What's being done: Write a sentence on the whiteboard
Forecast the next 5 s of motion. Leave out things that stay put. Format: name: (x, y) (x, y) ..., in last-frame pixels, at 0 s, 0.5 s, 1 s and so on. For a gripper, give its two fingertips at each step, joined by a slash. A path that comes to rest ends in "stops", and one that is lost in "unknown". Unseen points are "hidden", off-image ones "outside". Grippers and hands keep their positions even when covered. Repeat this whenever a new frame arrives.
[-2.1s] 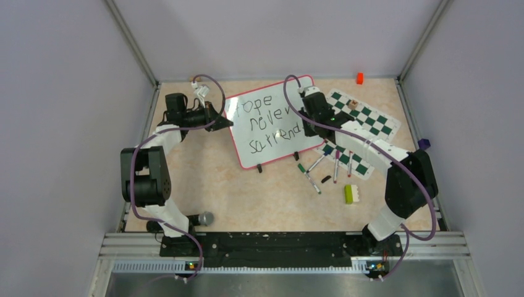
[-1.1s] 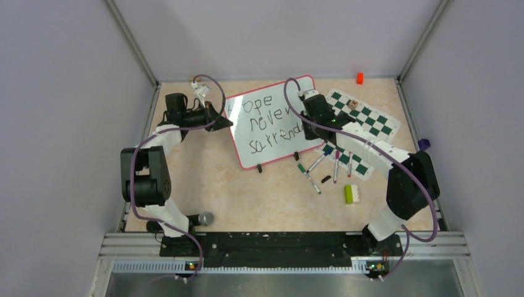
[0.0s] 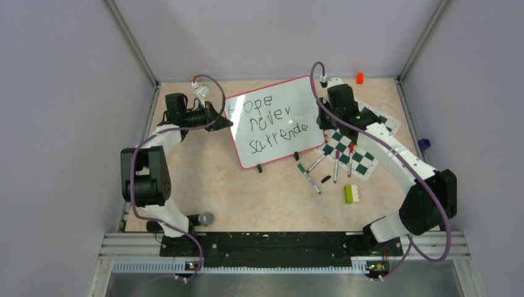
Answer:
robot's right gripper: (319, 120)/(321, 120) (315, 123)/(316, 122) (314, 123)/(315, 123) (313, 124)/(315, 124) (315, 130)/(316, 130) (315, 129)/(316, 129) (318, 125)/(319, 124) stops

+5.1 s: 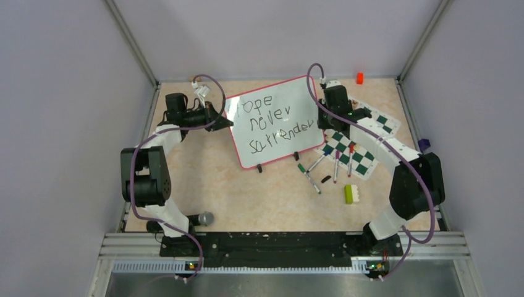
robot's left gripper: (232, 123)/(232, 123) (232, 123)/(232, 123) (232, 123)/(232, 123) (232, 123)/(232, 123) (232, 123)/(232, 123) (232, 123)/(232, 123) (232, 123)/(232, 123) (232, 123)/(232, 123) (222, 130)/(234, 134) (210, 123)/(226, 129) (204, 143)/(220, 137)
robot's right gripper: (320, 122)/(321, 122) (320, 125)/(322, 125) (322, 129)/(324, 129) (319, 129)/(320, 129) (325, 128)/(326, 128) (325, 131)/(327, 131) (324, 132)/(326, 132) (329, 126)/(331, 126) (330, 127)/(332, 127) (332, 124)/(334, 124) (336, 126)/(338, 126)

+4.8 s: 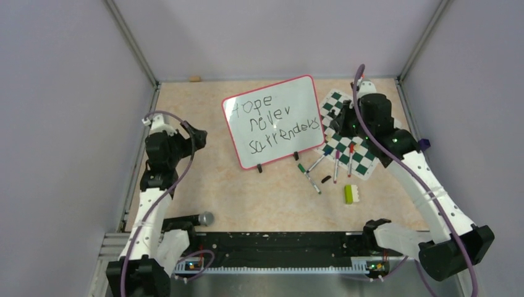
white marker with black ink: hidden hidden (404, 138) (404, 137) (404, 134) (397, 134) (380, 138) (330, 144) (290, 148) (277, 135) (272, 132)
black marker cap: (326, 179) (326, 179) (326, 179) (326, 179) (326, 179) (323, 174) (312, 155) (283, 131) (256, 120) (248, 117) (247, 117)
robot's left gripper: (188, 139)/(205, 131) (259, 149)/(272, 155) (311, 162)/(320, 171) (329, 168)/(335, 177) (326, 171)/(330, 177) (328, 175)/(328, 175) (316, 151)/(316, 151) (282, 123)/(282, 123) (251, 115)/(251, 115) (242, 113)/(242, 113) (242, 113)/(242, 113)
robot's right gripper: (333, 122)/(335, 122) (358, 135)/(360, 136) (393, 138)/(395, 139) (404, 138)/(406, 139) (402, 136)/(404, 137) (397, 135)/(399, 136) (379, 136)/(381, 136) (327, 145)/(328, 144) (287, 149)/(288, 149) (276, 136)/(277, 135) (271, 134)/(272, 133)

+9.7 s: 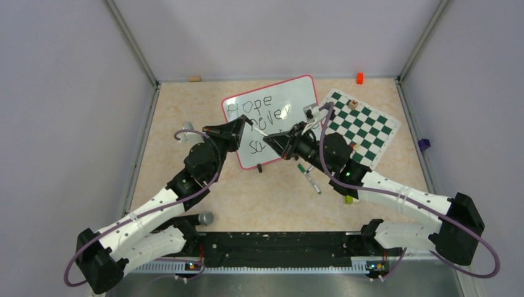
white marker with black ink: (264, 135) (264, 135) (264, 135) (264, 135) (264, 134) (263, 131) (267, 129) (275, 128) (287, 143) (293, 180) (295, 189)
black marker cap: (248, 121) (248, 121) (248, 121) (248, 121) (249, 122) (250, 122) (255, 121) (264, 120) (276, 136) (281, 175) (282, 180)
robot's left gripper: (244, 117)/(244, 117) (244, 118)/(244, 118) (244, 118)/(244, 118) (244, 118)/(244, 118) (244, 118)/(244, 118) (246, 119)/(246, 119) (249, 116)/(249, 116) (248, 116)/(248, 116) (247, 138)/(254, 133) (239, 150)/(250, 147) (220, 154)/(241, 151)
robot's right gripper: (265, 137)/(266, 136) (265, 137)/(266, 136) (265, 137)/(266, 136) (265, 137)/(266, 136) (265, 136)/(266, 135) (262, 133)/(263, 132) (258, 127)/(260, 126) (258, 125)/(259, 124) (286, 145)/(287, 145) (290, 179)/(291, 179) (293, 171)/(309, 170)

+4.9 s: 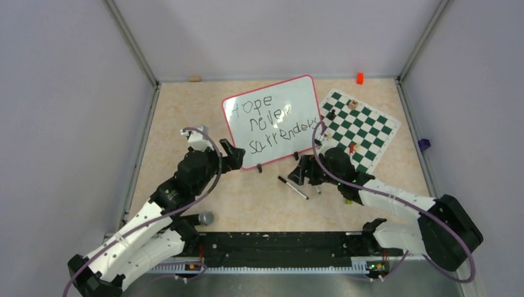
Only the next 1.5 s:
robot's left gripper: (222, 153)/(243, 150) (193, 155)/(217, 151) (178, 155)/(199, 150) (181, 146)/(201, 143)
robot's right gripper: (289, 175)/(304, 174) (343, 139)/(363, 144) (350, 151)/(369, 152) (353, 140)/(377, 144)

